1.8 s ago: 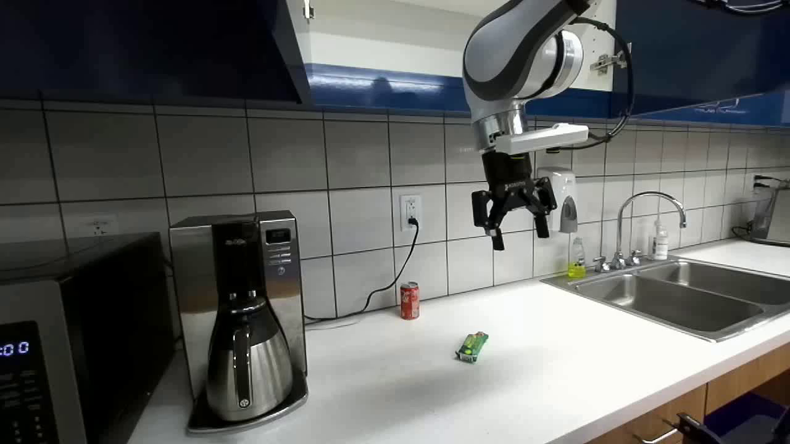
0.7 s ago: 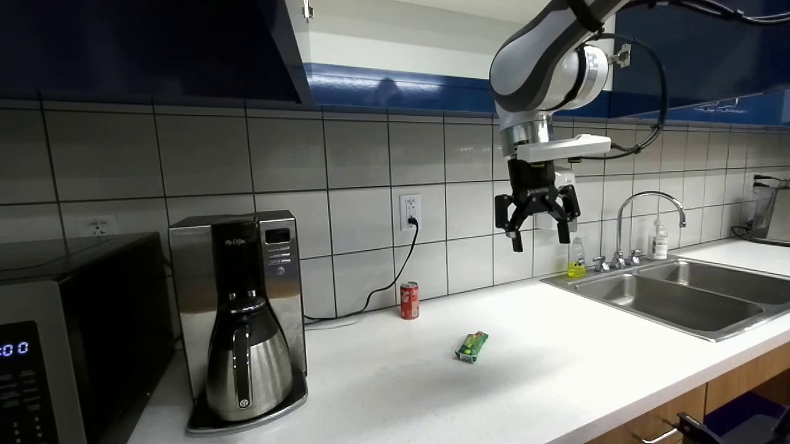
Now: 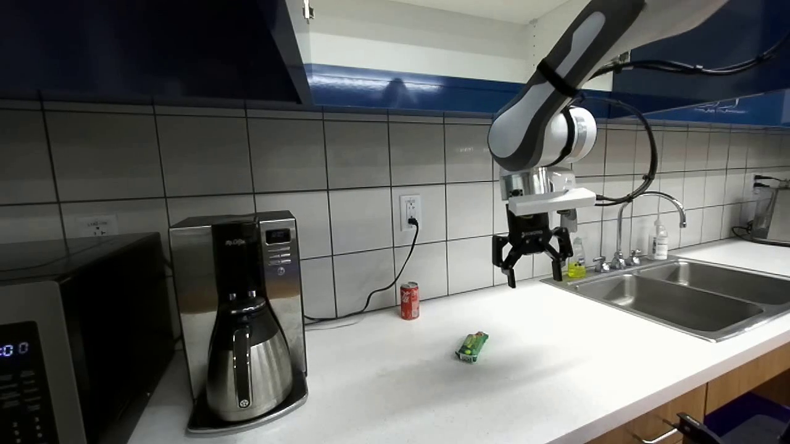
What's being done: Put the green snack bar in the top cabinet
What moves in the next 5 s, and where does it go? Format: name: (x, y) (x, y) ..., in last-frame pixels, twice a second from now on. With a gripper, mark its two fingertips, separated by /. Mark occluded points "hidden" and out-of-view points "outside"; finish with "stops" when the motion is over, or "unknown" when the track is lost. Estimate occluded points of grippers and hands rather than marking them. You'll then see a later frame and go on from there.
gripper: (556, 279)/(515, 286) (543, 304)/(505, 312) (517, 312)/(482, 321) (503, 317)/(470, 326) (504, 317)/(470, 326) (504, 318)/(468, 323) (506, 320)/(469, 322) (506, 328)/(470, 330) (505, 335)/(469, 336) (503, 340)/(467, 341) (500, 339)/(465, 340)

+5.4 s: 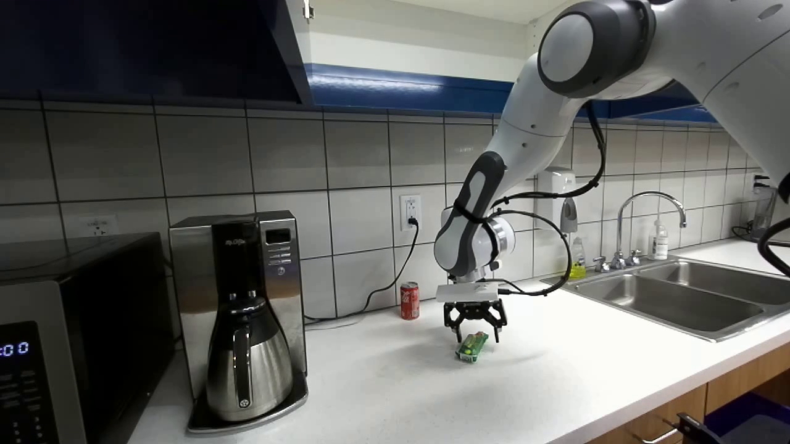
green snack bar: (472, 347) (472, 347) (470, 348) (470, 348) (470, 338) (470, 326) (472, 316) (486, 313) (496, 309) (503, 296) (507, 271)
gripper: (496, 340)/(462, 341) (493, 344)/(464, 345) (483, 347)/(466, 348) (483, 347)/(466, 348) (481, 334)/(465, 334) (478, 318)/(462, 318) (480, 316)/(463, 320) (490, 312)/(475, 318) (497, 307)/(482, 314) (507, 301)/(491, 308) (507, 270)/(490, 277)

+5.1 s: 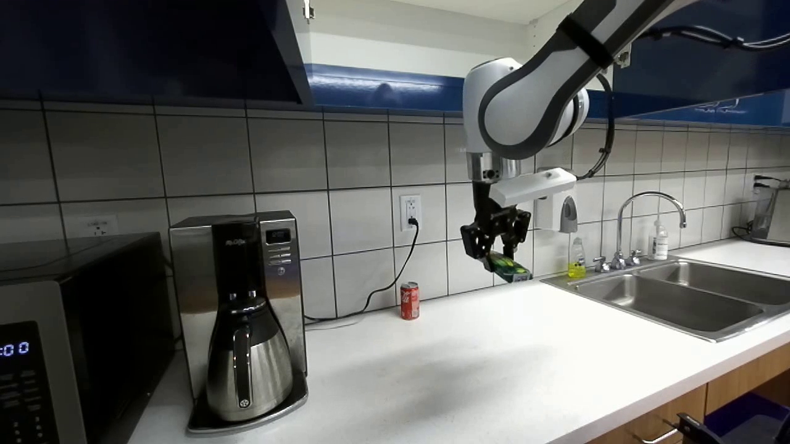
green snack bar: (507, 268) (494, 207) (481, 150) (470, 114) (464, 81) (461, 53) (449, 50) (439, 56) (434, 64) (431, 69) (430, 72)
gripper: (507, 265)/(489, 272) (497, 206)/(479, 212) (484, 151)/(465, 155) (474, 115)/(454, 118) (469, 80)/(449, 82) (467, 53)/(446, 54) (455, 51)/(436, 51) (445, 58)/(426, 58) (443, 67)/(425, 66) (440, 73)/(423, 72) (447, 76)/(415, 76)

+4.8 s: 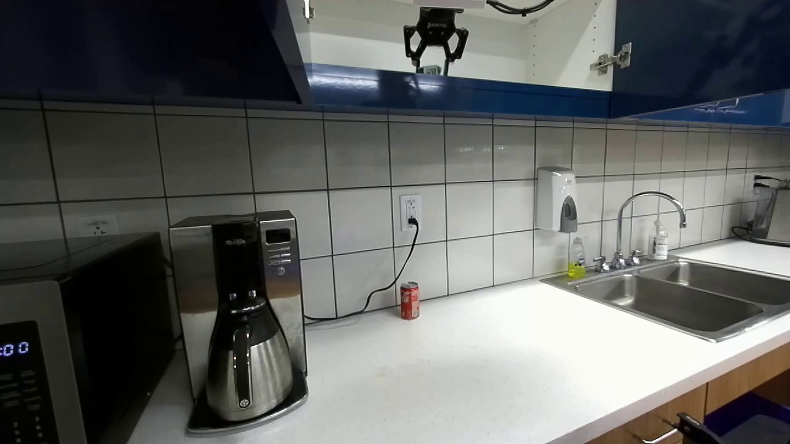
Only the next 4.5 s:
gripper: (444, 77)/(419, 77) (450, 72)/(414, 71) (457, 61)/(420, 60) (476, 49)/(436, 49) (502, 77)/(459, 78) (526, 154)/(484, 159) (535, 227)/(501, 240) (536, 264)/(506, 282) stops

